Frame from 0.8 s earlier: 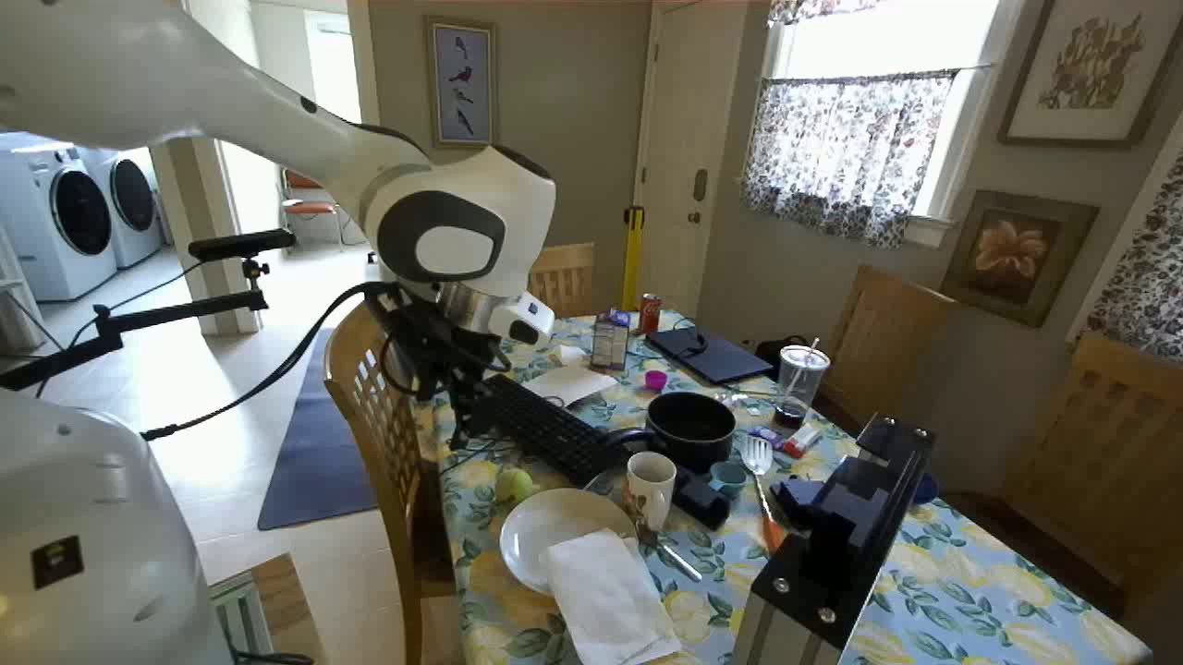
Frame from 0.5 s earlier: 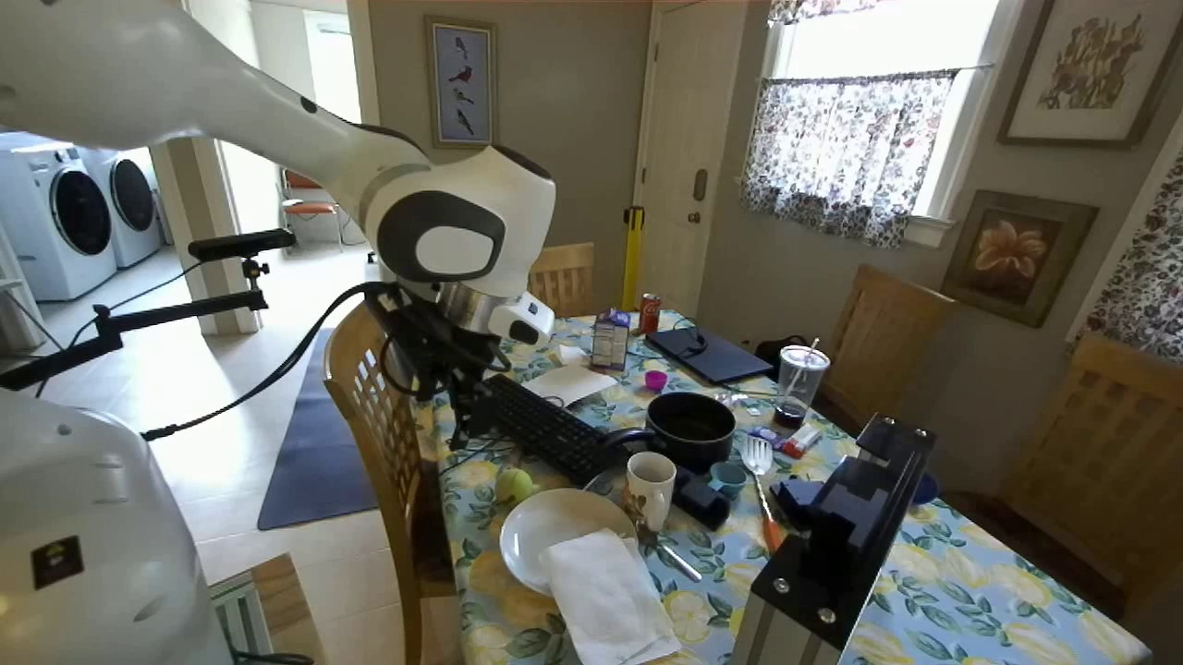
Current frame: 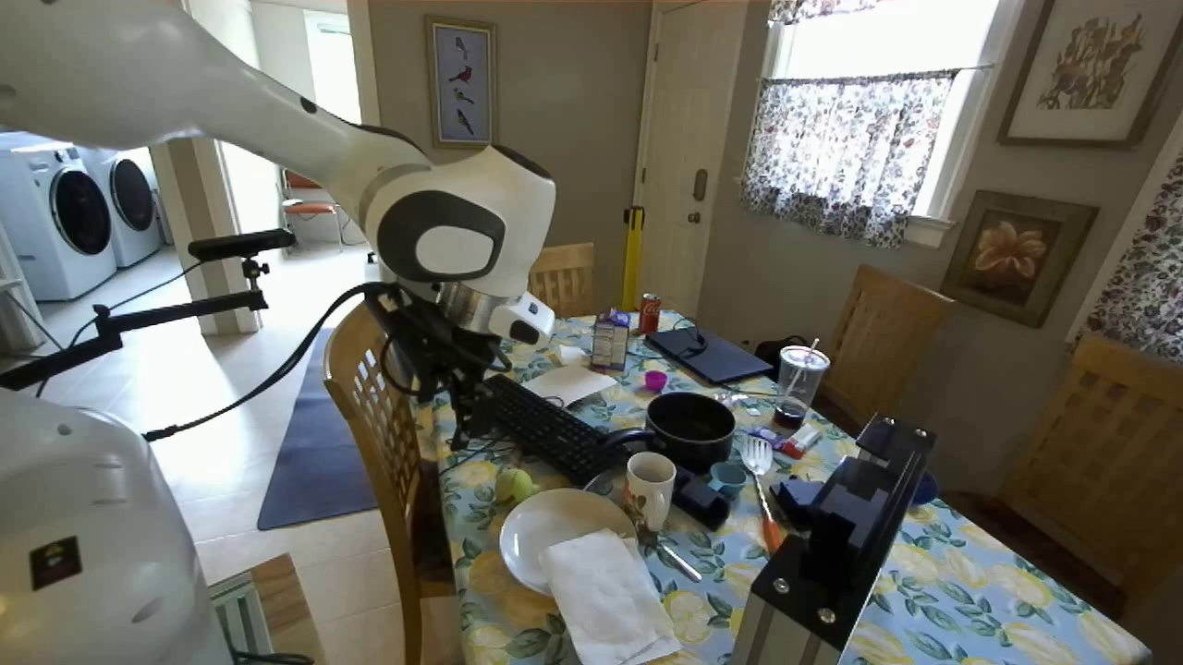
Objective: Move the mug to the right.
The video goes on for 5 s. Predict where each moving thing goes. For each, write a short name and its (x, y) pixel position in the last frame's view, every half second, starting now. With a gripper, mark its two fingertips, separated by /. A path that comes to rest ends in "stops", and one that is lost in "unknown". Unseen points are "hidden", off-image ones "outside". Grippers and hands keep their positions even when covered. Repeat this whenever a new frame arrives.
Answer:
gripper: (459, 448)/(428, 404) (533, 448)/(477, 417) (608, 430)/(548, 414) (666, 452)/(601, 451) (667, 450)/(603, 449) (692, 464)/(633, 462) (668, 481)/(613, 479) (666, 481)/(612, 478) (676, 499)/(622, 495) (676, 499)/(639, 498) (675, 503)/(644, 502)

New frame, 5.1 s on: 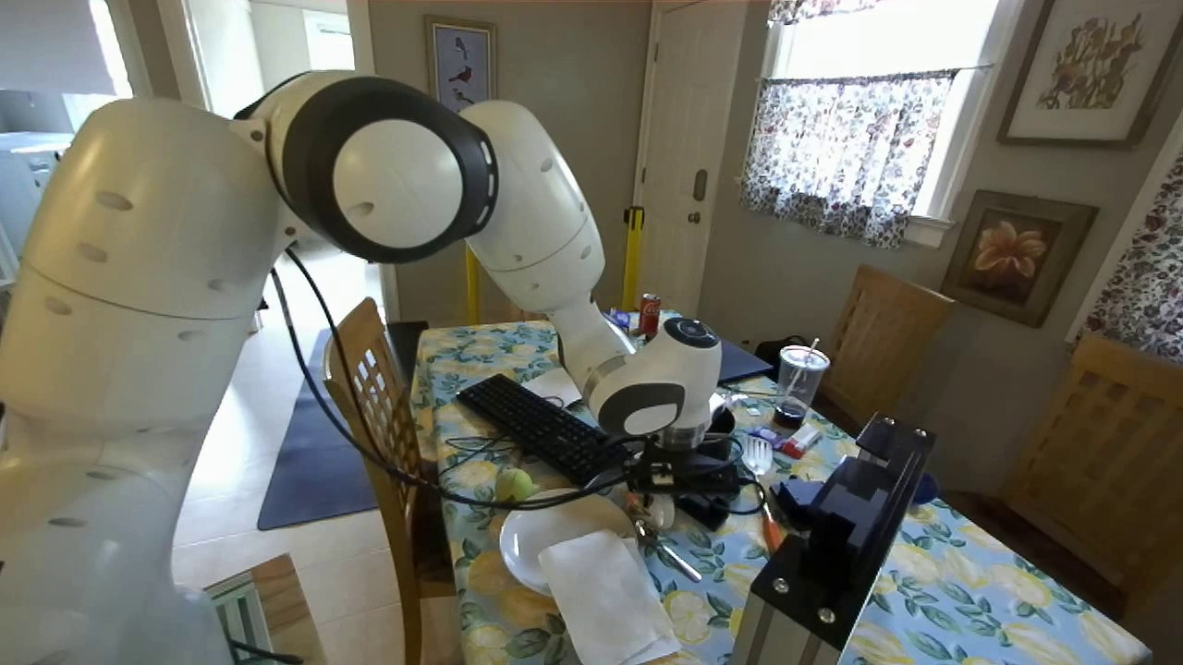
white mug: (651, 493) (650, 474) (649, 454) (651, 435) (691, 458) (733, 501) (752, 519) stops
gripper: (673, 504)/(646, 504) (664, 502)/(654, 502) (643, 476)/(632, 475) (657, 451)/(645, 449) (684, 469)/(673, 463) (713, 511)/(705, 502) (730, 525)/(723, 516) (734, 529)/(727, 520) (730, 529)/(723, 521) (734, 490)/(707, 467) (673, 440)/(636, 416)

